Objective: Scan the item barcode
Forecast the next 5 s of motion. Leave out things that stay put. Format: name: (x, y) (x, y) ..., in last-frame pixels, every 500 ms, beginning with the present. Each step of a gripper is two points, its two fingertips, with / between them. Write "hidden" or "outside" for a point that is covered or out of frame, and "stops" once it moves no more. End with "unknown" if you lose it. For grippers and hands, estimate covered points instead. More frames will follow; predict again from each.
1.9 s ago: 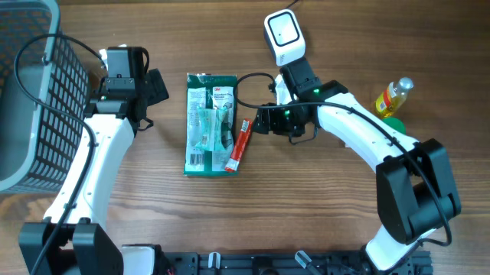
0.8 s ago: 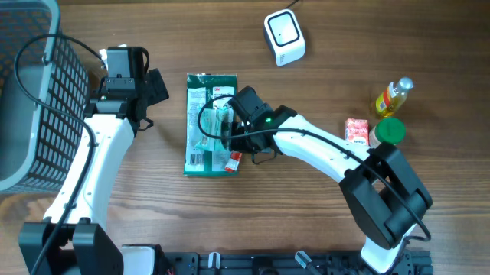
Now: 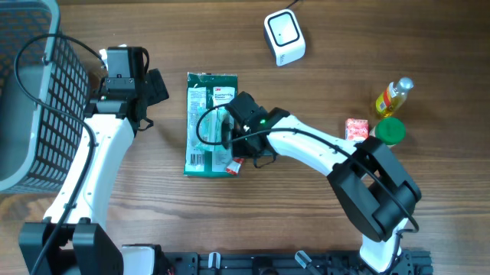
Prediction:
red stick sachet: (241, 147) (270, 141) (270, 141) (284, 142) (292, 141) (292, 141) (289, 135) (289, 131) (291, 130) (308, 94) (289, 90)
robot's right gripper: (243, 151)/(243, 151) (264, 122)/(270, 122) (250, 147)/(255, 147) (276, 160)/(285, 159) (291, 150)/(299, 147) (307, 155)/(317, 153) (300, 155)/(308, 154) (296, 151)/(306, 150) (294, 150)/(295, 150) (306, 115)/(307, 115) (294, 116)/(294, 115)

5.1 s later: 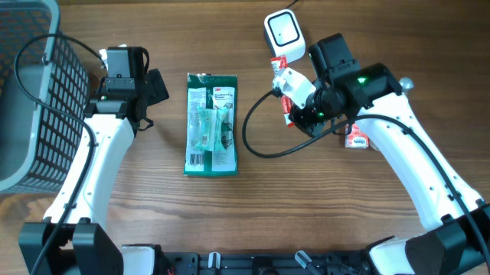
red stick sachet: (283, 92) (280, 93) (282, 122) (284, 129) (284, 129) (284, 129) (284, 129) (284, 129) (284, 129) (285, 130) (285, 117)
robot's right gripper: (291, 118)/(292, 117) (289, 120)/(289, 119) (290, 147)/(291, 146) (289, 147)/(291, 144) (285, 139)/(290, 138) (286, 145)/(296, 147) (281, 142)/(293, 144) (281, 147)/(293, 149) (283, 145)/(293, 148) (285, 147)/(288, 149) (293, 141)/(294, 141)

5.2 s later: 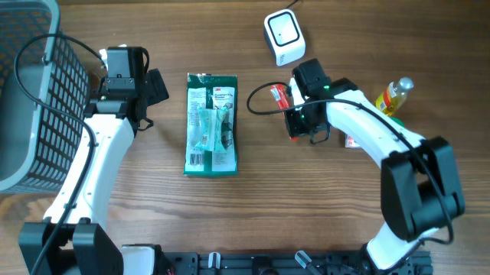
red stick sachet: (286, 112) (289, 65) (301, 39) (313, 13) (307, 25) (304, 28) (302, 30) hidden hidden (360, 125) (357, 134)
robot's right gripper: (295, 129)/(295, 129) (310, 72)/(310, 72) (332, 31)/(332, 31) (330, 22)/(331, 22) (321, 34)/(321, 33) (321, 38)/(321, 37) (320, 46)/(320, 46) (334, 96)/(334, 96) (356, 130)/(357, 130) (360, 139)/(361, 139) (354, 138)/(366, 138)

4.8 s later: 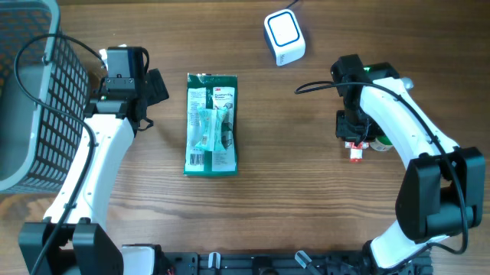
small mint-green packet: (212, 129) (212, 129) (212, 129) (212, 129) (211, 128) (227, 129) (253, 131) (273, 132) stops
robot's right gripper: (358, 141)/(364, 141) (321, 124)/(333, 125) (225, 119)/(237, 117) (216, 126)/(225, 126) (218, 122)/(218, 122) (238, 111)/(238, 111) (266, 127)/(267, 127) (261, 126)/(276, 130) (261, 127)/(277, 130) (261, 127)/(277, 130) (282, 109)/(300, 113)

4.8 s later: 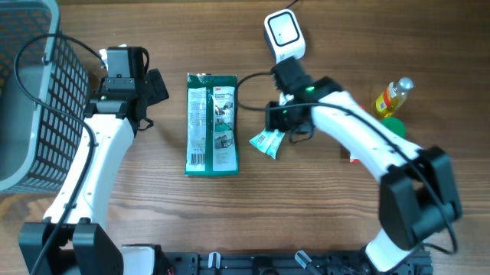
robot's right gripper: (268, 125)/(286, 126) (286, 108)/(303, 111) (276, 122)/(289, 123) (276, 124)/(279, 124) (269, 137)/(269, 137) (261, 114)/(261, 114) (252, 139)/(252, 139) (250, 119)/(250, 119) (266, 116)/(266, 116) (265, 119)/(266, 119) (292, 124)/(292, 124)

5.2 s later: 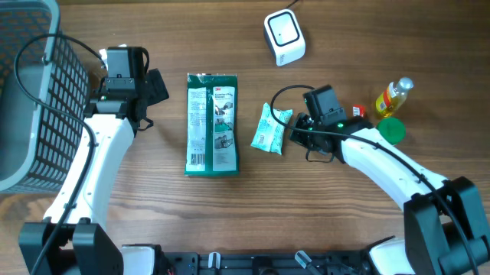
robot's right gripper: (296, 134)/(297, 134) (289, 147)/(290, 148) (281, 149)/(282, 150) (285, 147)/(286, 148) (286, 150)/(286, 150) (272, 146)/(273, 147) (257, 144)/(265, 146) (281, 106)/(297, 107) (272, 118)/(289, 118) (277, 127)/(294, 127) (280, 126)/(291, 126)

